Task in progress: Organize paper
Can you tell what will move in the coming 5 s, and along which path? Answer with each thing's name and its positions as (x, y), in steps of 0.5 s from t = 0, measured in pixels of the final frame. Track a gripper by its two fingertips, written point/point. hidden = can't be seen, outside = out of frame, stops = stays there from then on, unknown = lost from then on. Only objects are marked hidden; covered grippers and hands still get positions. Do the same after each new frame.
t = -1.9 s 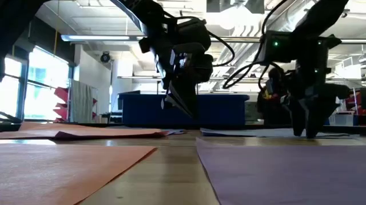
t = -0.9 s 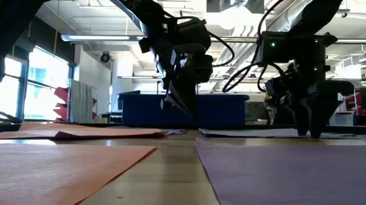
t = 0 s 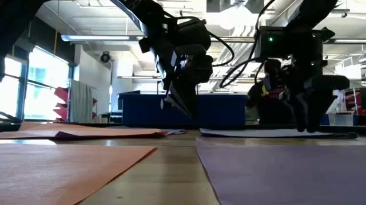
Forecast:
lavender paper stack: (276, 133) (276, 133) (276, 133) (276, 133) (276, 133) (276, 133) (264, 133) (267, 133) (276, 134) stops
left gripper: (193, 118)/(197, 117) (191, 118)/(196, 118) (198, 125)/(202, 124) (200, 129)/(203, 128) (206, 121)/(210, 120) (204, 127)/(207, 126) (213, 113)/(217, 112) (212, 119)/(215, 117) (206, 130)/(210, 130) (189, 130)/(193, 130) (188, 131)/(192, 131)
right gripper: (301, 132)/(311, 133) (329, 119)/(336, 118) (347, 125)/(352, 125) (357, 134)/(362, 135) (361, 135)/(365, 136) (361, 137)/(365, 138) (359, 136)/(364, 138) (333, 134)/(338, 134) (301, 130)/(306, 131) (288, 123)/(293, 124) (292, 120)/(298, 121)

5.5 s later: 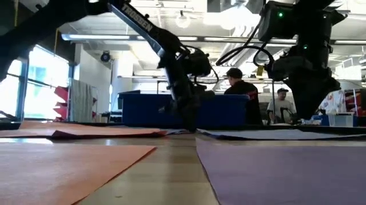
lavender paper stack: (277, 134) (287, 134) stops
left gripper: (190, 132)/(194, 132) (205, 129)/(208, 128) (181, 77)/(185, 76) (83, 49)/(86, 48) (41, 95)/(46, 95) (46, 127)/(50, 126) (47, 134)/(51, 134) (49, 134)/(54, 134) (50, 134)/(55, 134) stops
right gripper: (301, 119)/(308, 120) (303, 119)/(309, 120) (304, 117)/(308, 117) (201, 80)/(207, 90) (165, 113)/(184, 126) (141, 122)/(163, 135) (134, 97)/(145, 120) (137, 102)/(155, 115) (131, 110)/(152, 119) (124, 114)/(144, 124) (121, 112)/(139, 124)

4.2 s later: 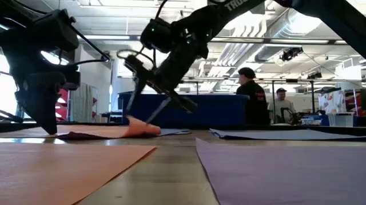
orange paper sheet: (81, 130) (81, 130) (80, 129) (77, 130) (73, 112) (77, 83) (74, 73) (65, 76) (55, 79) (58, 78) (54, 77)
left gripper: (50, 134)/(55, 134) (52, 134)/(56, 134) (54, 133)/(58, 131) (59, 124)/(64, 122) (80, 68)/(84, 66) outside outside outside outside outside outside
right gripper: (126, 115)/(146, 124) (123, 113)/(142, 124) (122, 113)/(138, 124) (130, 120)/(136, 124) (131, 81)/(134, 84) (133, 35)/(136, 41) outside outside outside outside outside

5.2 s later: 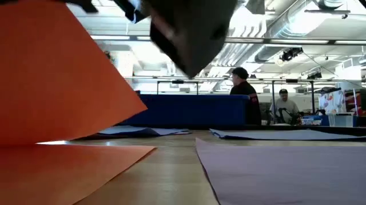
orange paper sheet: (49, 77) (57, 77) (54, 80) (51, 83) (43, 89) (54, 71) (59, 61) (61, 62) (62, 64) (60, 67) (53, 69)
orange paper sheet: (51, 168) (51, 168) (51, 168) (51, 168) (47, 167) (45, 166) (40, 163) stops
right gripper: outside outside outside outside (5, 66)/(9, 71) (65, 18)/(70, 22) outside outside outside outside outside

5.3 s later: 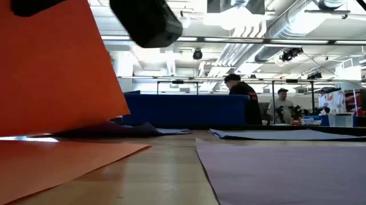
orange paper sheet: (49, 71) (31, 88) (25, 110) (24, 135) (26, 150) (27, 151) (25, 150) (23, 149) (22, 149) (26, 150) (38, 151)
orange paper sheet: (39, 162) (37, 162) (37, 162) (36, 160) (35, 159) (38, 160) (34, 159) (31, 158) (30, 158) (36, 159) (51, 162)
right gripper: (14, 9)/(21, 15) (0, 35)/(0, 40) (0, 65)/(0, 70) (0, 100)/(0, 109) (13, 125)/(31, 141) (45, 144)/(108, 162) (44, 121)/(101, 140) (43, 97)/(94, 118) (64, 95)/(102, 111) (103, 111)/(128, 119) (149, 131)/(167, 133)

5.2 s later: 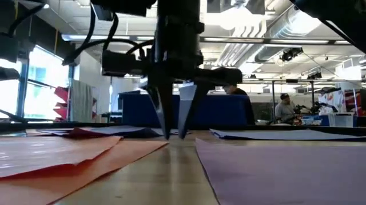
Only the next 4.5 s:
orange paper sheet: (43, 152) (53, 150) (49, 125) (39, 83) (37, 105) (37, 144) (29, 143) (30, 133) (29, 142) (27, 146)
orange paper sheet: (57, 163) (74, 162) (61, 131) (45, 86) (48, 113) (53, 154) (46, 149) (45, 134) (41, 146) (38, 151)
right gripper: (167, 140)/(182, 139) (165, 137)/(172, 137) (147, 116)/(162, 117) (97, 62)/(145, 92) (50, 76)/(125, 123) (49, 123)/(133, 158) (25, 135)/(111, 166) (27, 132)/(100, 163) (33, 132)/(109, 162) (35, 130)/(106, 161)

